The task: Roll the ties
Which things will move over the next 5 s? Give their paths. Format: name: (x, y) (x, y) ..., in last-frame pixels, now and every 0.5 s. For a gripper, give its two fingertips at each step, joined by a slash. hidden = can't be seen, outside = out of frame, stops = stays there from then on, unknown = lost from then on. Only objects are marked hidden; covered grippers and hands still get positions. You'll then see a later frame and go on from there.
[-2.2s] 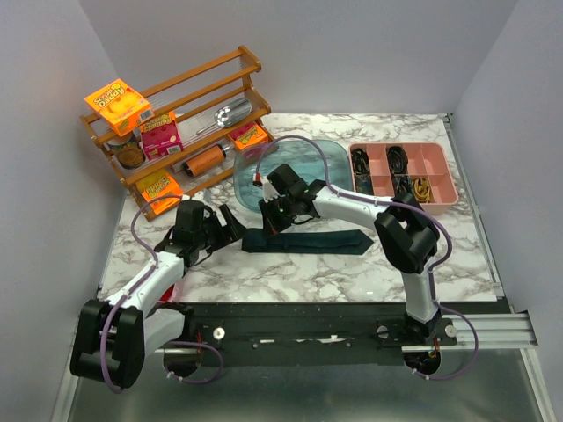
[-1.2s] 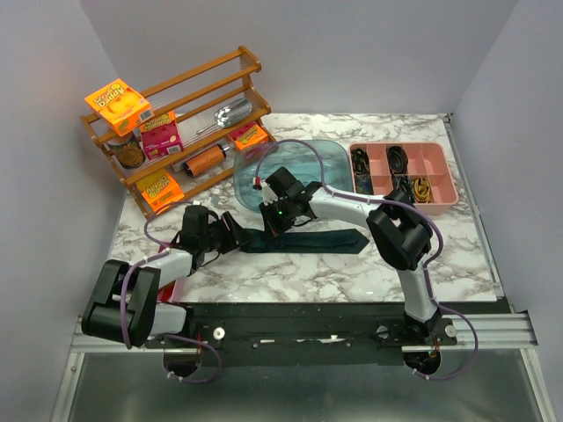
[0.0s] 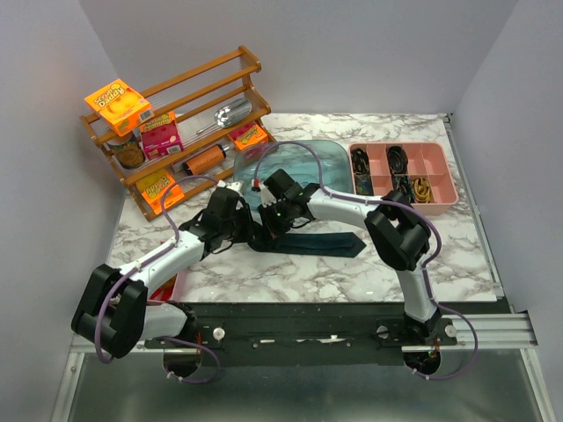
dark green tie: (305, 243) (304, 243) (298, 244) (288, 245) (287, 245) (289, 246) stops
robot's left gripper: (256, 234)/(259, 233) (256, 233)/(259, 233) (247, 235)/(251, 235) (239, 236)/(243, 236) (241, 238)/(245, 239) (249, 239)/(253, 240) (250, 239)/(265, 242) (252, 234)/(273, 237) (231, 234)/(252, 228) (232, 236)/(250, 228) (235, 243)/(252, 235)
robot's right gripper: (264, 241)/(264, 241) (264, 241)/(264, 241) (266, 230)/(266, 230) (281, 229)/(281, 229) (286, 228)/(286, 228) (287, 228)/(287, 228) (289, 229)/(289, 229) (286, 231)/(286, 231) (266, 234)/(266, 234) (260, 239)/(260, 239) (264, 240)/(264, 240)

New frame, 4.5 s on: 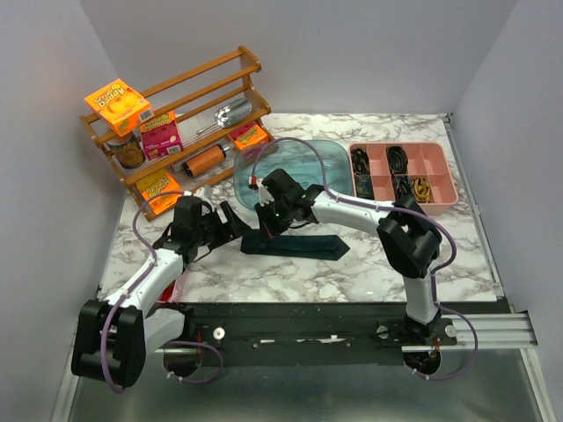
robot's left gripper: (232, 236)/(250, 228) (235, 243)/(252, 235) (243, 236)/(256, 231) (254, 234)/(258, 233) (255, 231)/(259, 231) (253, 234)/(257, 233) (252, 231)/(257, 230) (250, 236)/(255, 235) stops
robot's right gripper: (260, 239)/(260, 239) (264, 240)/(264, 240) (268, 239)/(268, 239) (267, 240)/(267, 240) (267, 240)/(267, 240) (267, 240)/(267, 240) (265, 247)/(265, 247) (264, 253)/(264, 253) (260, 242)/(260, 242) stops

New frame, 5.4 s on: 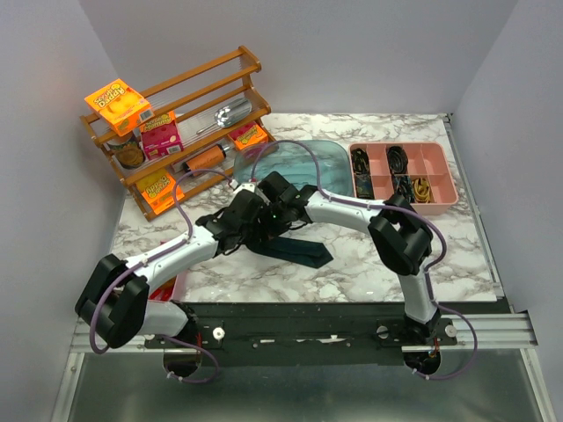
robot's left gripper: (250, 235)/(255, 235) (240, 239)/(246, 239) (244, 239)/(250, 240) (244, 239)/(266, 243) (254, 233)/(277, 236) (226, 230)/(250, 225) (228, 235)/(248, 227) (236, 238)/(255, 230) (245, 233)/(262, 227) (256, 235)/(262, 233) (257, 234)/(260, 233)
robot's right gripper: (263, 240)/(263, 240) (274, 233)/(274, 233) (288, 236)/(288, 236) (289, 235)/(289, 235) (287, 235)/(287, 235) (264, 229)/(264, 229) (258, 237)/(258, 237) (267, 236)/(267, 236) stops

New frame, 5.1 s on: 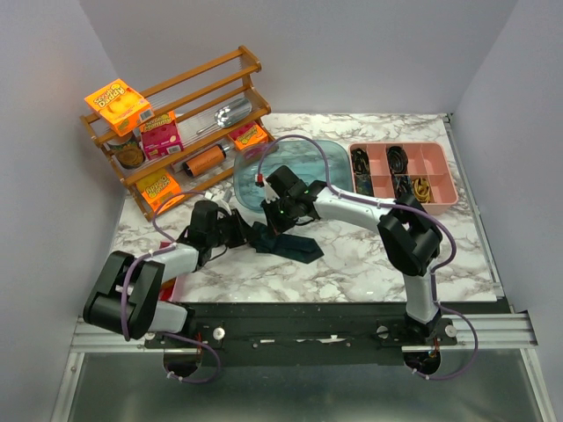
dark green tie: (284, 244) (282, 244) (281, 244) (279, 244) (275, 244) (263, 244) stops
robot's left gripper: (256, 234)/(259, 233) (256, 233)/(259, 232) (255, 231)/(259, 231) (256, 232)/(260, 232) (247, 231)/(252, 231) (235, 232)/(240, 233) (243, 232)/(247, 233) (250, 235)/(256, 237) (261, 231)/(278, 235) (228, 225)/(254, 221) (223, 234)/(245, 226)
robot's right gripper: (270, 234)/(270, 234) (269, 236)/(269, 236) (268, 236)/(268, 236) (268, 238)/(268, 238) (270, 235)/(270, 235) (282, 233)/(282, 233) (295, 230)/(295, 230) (300, 230)/(300, 230) (298, 230)/(298, 230) (270, 224)/(270, 224) (259, 234)/(259, 234)

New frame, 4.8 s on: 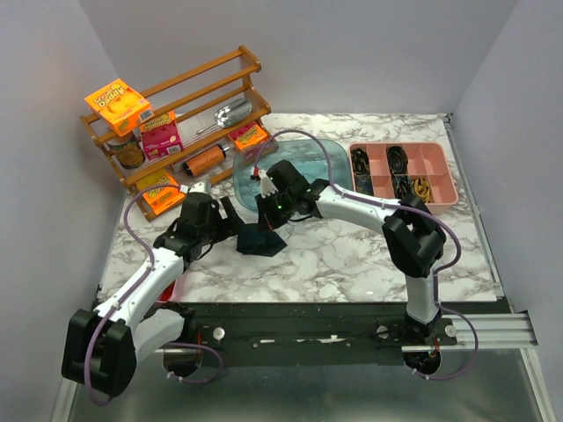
dark green tie: (260, 241) (261, 242) (262, 243) (262, 243) (258, 236) (253, 229) (258, 225) (273, 230) (278, 235) (279, 239) (280, 240)
robot's left gripper: (221, 231)/(243, 223) (227, 237)/(249, 229) (235, 239)/(255, 232) (250, 237)/(260, 233) (254, 235)/(258, 233) (249, 221)/(254, 221) (260, 217)/(264, 217) (271, 221)/(275, 223) (277, 228)/(280, 230) (282, 234)/(285, 237) (281, 233)/(284, 237)
robot's right gripper: (259, 230)/(259, 230) (263, 239)/(263, 239) (266, 242)/(266, 242) (267, 242)/(267, 242) (267, 239)/(267, 239) (269, 219)/(283, 204) (270, 230)/(278, 210) (271, 228)/(280, 206) (272, 229)/(278, 206) (274, 240)/(275, 217) (287, 260)/(287, 241)

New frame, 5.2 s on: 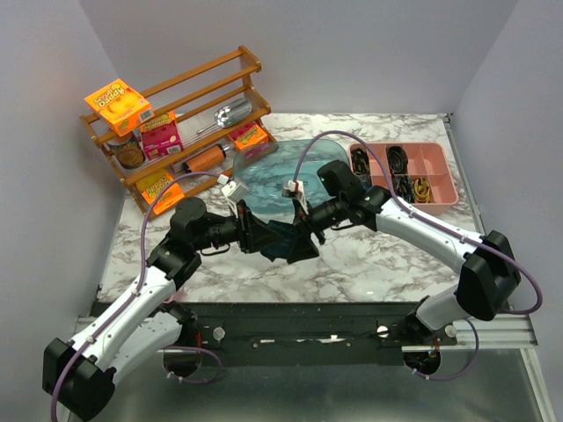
dark green tie: (280, 240) (280, 239) (280, 237) (278, 232) (276, 226) (285, 198) (318, 167) (363, 139) (378, 133) (379, 141) (380, 149)
robot's left gripper: (281, 233)/(284, 237) (280, 232)/(284, 235) (280, 230)/(284, 234) (277, 227)/(281, 230) (251, 213)/(273, 219) (232, 203)/(257, 208) (232, 210)/(258, 213) (234, 212)/(259, 215) stops
robot's right gripper: (288, 259)/(288, 242) (288, 257)/(287, 247) (284, 251)/(284, 246) (281, 246)/(282, 243) (278, 239)/(280, 236) (279, 215)/(282, 213) (310, 181)/(314, 181) (357, 151)/(363, 152) (378, 142)/(384, 143) (376, 154)/(383, 155) (378, 160)/(385, 161)

